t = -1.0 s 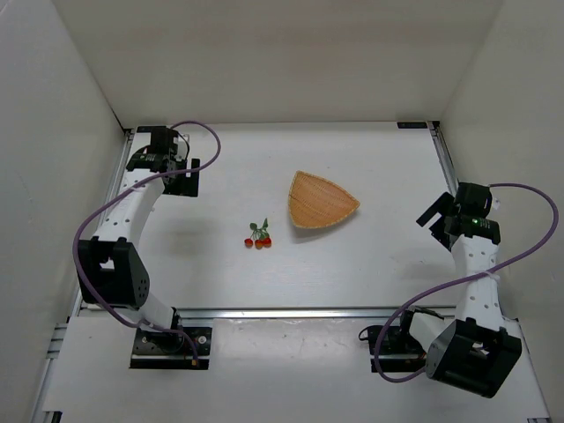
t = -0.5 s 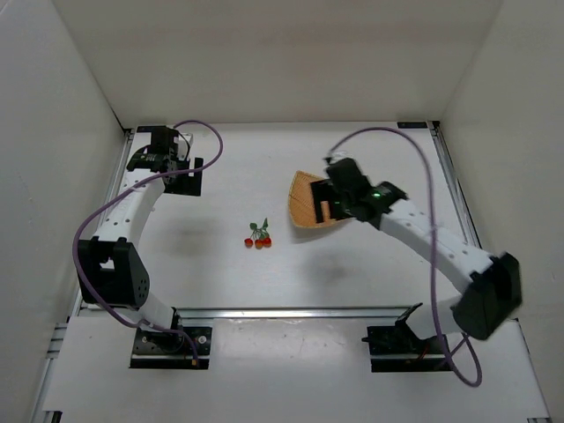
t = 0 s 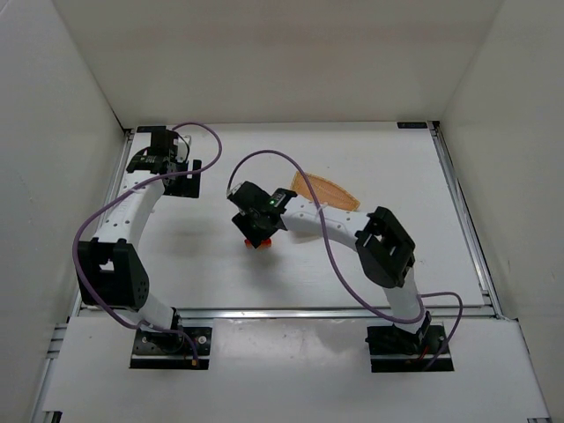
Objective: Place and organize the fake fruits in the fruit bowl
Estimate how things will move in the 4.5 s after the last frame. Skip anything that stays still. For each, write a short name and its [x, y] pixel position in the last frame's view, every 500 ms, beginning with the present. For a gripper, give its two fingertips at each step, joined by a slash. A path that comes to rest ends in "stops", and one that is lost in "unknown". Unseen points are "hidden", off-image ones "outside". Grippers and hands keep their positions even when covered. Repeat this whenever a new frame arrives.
cherry sprig with green leaves: [261, 234] [261, 234] hidden [258, 228] hidden [325, 205] stops
single red cherry with stem: [248, 241] [248, 241] [247, 241] [247, 241] [247, 241] [247, 241] [244, 238] [248, 223] hidden [309, 203]
robot's left gripper: [164, 192]/[193, 195] [164, 192]/[193, 195] [164, 193]/[193, 195] [169, 193]/[197, 197] [225, 213]/[247, 229] [237, 232]/[253, 246] [244, 238]/[249, 242] [254, 213]/[259, 218] [298, 195]/[304, 202] [272, 161]/[294, 179]
robot's right gripper: [255, 242]/[267, 231] [261, 248]/[270, 240] [262, 245]/[268, 239] [262, 236]/[267, 232] [323, 203]/[330, 203] [319, 203]/[344, 205] [325, 200]/[350, 202] [333, 198]/[358, 202] [356, 200]/[383, 208] [375, 203]/[403, 216]

